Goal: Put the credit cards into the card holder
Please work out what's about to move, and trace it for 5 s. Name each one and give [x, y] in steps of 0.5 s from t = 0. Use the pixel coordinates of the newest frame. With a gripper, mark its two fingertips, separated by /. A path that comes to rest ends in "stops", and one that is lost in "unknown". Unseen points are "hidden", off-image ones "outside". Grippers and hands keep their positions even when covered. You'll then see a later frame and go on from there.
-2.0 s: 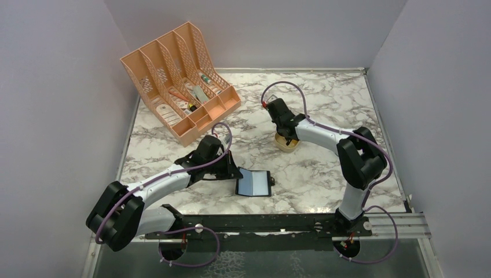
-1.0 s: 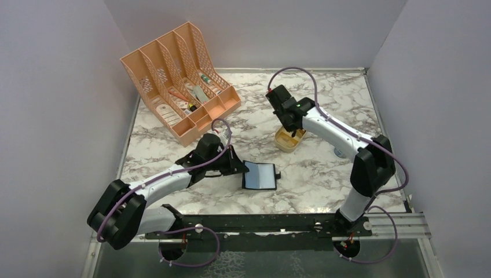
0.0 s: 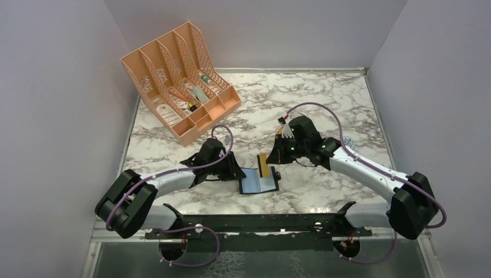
gold card with black stripe: [264, 165] [265, 174] [263, 179] [263, 180] [262, 180] [259, 180] [256, 181] [255, 183] stops
robot's right gripper: [267, 161]/[267, 161] [268, 169]/[268, 169] [267, 174]/[267, 174] [267, 176]/[267, 176] [266, 175]/[266, 175] [264, 174]/[264, 174] [260, 176]/[261, 177] [256, 179]/[260, 179] [255, 181]/[259, 181] [254, 181]/[257, 182] [254, 170]/[263, 169]

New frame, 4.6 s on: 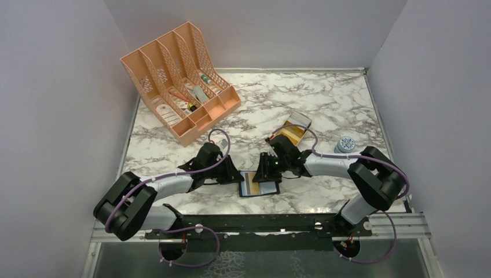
gold credit card: hidden hidden [289, 140] [289, 140] [289, 140] [289, 140] [289, 140] [289, 140] [289, 139] [286, 133] [273, 139]
robot's left gripper: [242, 179]/[244, 178] [241, 180]/[242, 180] [240, 181]/[241, 181] [240, 180]/[241, 180] [240, 180]/[241, 180] [240, 180]/[241, 180] [241, 180]/[241, 180] [241, 180]/[241, 180] [239, 181]/[242, 181] [235, 173]/[247, 171] [241, 159]/[251, 156]
robot's right gripper: [253, 181]/[258, 181] [255, 164]/[265, 162] [276, 132]/[286, 128] [288, 123]/[298, 117] [291, 125]/[300, 118] [293, 124]/[300, 119] [295, 122]/[299, 120] [295, 121]/[298, 119] [294, 120]/[295, 120] [289, 121]/[289, 120] [274, 137]/[275, 136]

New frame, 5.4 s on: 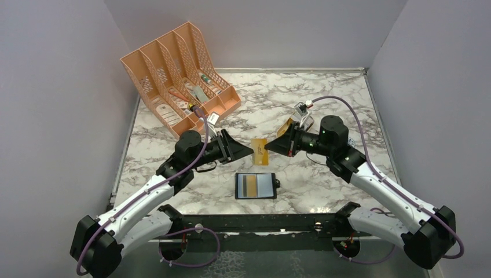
gold credit card: [260, 151] [259, 157] [255, 160] [251, 173] [250, 182] [251, 184] stops
robot's left gripper: [249, 151]/[253, 150] [251, 150]/[252, 150] [249, 154]/[249, 154] [246, 167]/[246, 167] [246, 174]/[246, 174] [248, 175]/[248, 175] stops
robot's right gripper: [266, 146]/[266, 146] [264, 151]/[264, 151] [266, 155]/[270, 155] [270, 167]/[276, 167] [270, 176]/[273, 176] [273, 182]/[275, 182] stops

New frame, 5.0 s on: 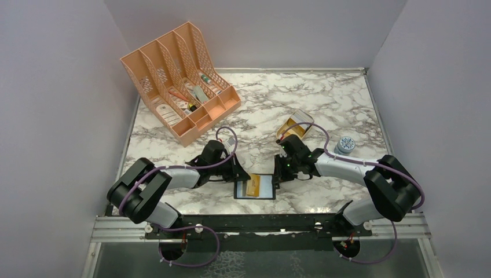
gold credit card: [253, 185] [254, 186] [254, 186] [254, 186] [255, 186] [259, 186] [262, 186] stops
robot's left gripper: [250, 177]/[250, 177] [250, 178]/[250, 178] [250, 178]/[252, 178] [245, 179]/[252, 176] [248, 184]/[255, 181] [254, 185]/[261, 183] [257, 185]/[265, 183] [256, 184]/[265, 182] [238, 171]/[249, 168] [234, 178]/[245, 174] [237, 179]/[246, 175]
robot's right gripper: [272, 182]/[274, 182] [272, 182]/[274, 182] [272, 182]/[275, 182] [269, 184]/[274, 184] [270, 187]/[274, 187] [271, 188]/[274, 188] [270, 187]/[273, 187] [272, 186]/[276, 186] [269, 184]/[272, 184] [255, 185]/[258, 185] [253, 187]/[254, 187]

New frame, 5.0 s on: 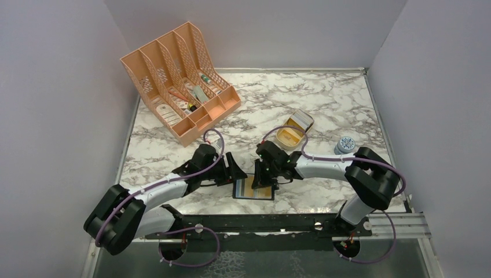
robot's left gripper: [236, 179]/[246, 175] [239, 180]/[248, 175] [240, 180]/[249, 176] [242, 180]/[251, 175] [251, 182]/[260, 178] [255, 181]/[264, 179] [242, 173]/[260, 173] [235, 171]/[253, 174] stops
robot's right gripper: [253, 187]/[254, 187] [253, 187]/[254, 187] [253, 187]/[254, 187] [252, 184]/[256, 184] [267, 163]/[273, 163] [271, 149]/[277, 148] [282, 132]/[289, 130] [291, 126]/[299, 122] [293, 124]/[301, 119] [298, 124]/[304, 120] [299, 123]/[304, 120]

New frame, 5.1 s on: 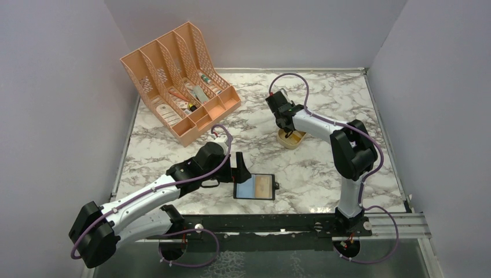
gold credit card: [292, 137] [292, 137] [292, 135] [283, 136] [268, 167] [262, 184] [262, 186] [262, 186] [261, 187] [257, 187] [256, 185]
robot's left gripper: [232, 174]/[251, 175] [231, 177]/[250, 178] [232, 180]/[246, 181] [234, 185]/[238, 185] [236, 187]/[238, 187] [239, 188]/[240, 188] stops
robot's right gripper: [300, 122]/[303, 120] [301, 122]/[302, 121] [296, 122]/[297, 122] [286, 137]/[287, 137] [274, 169]/[274, 169] [266, 183]/[267, 183] [266, 184]/[267, 184] [266, 185]/[266, 185] [265, 185]/[266, 185] [262, 186]/[262, 186] [260, 183]/[261, 184]

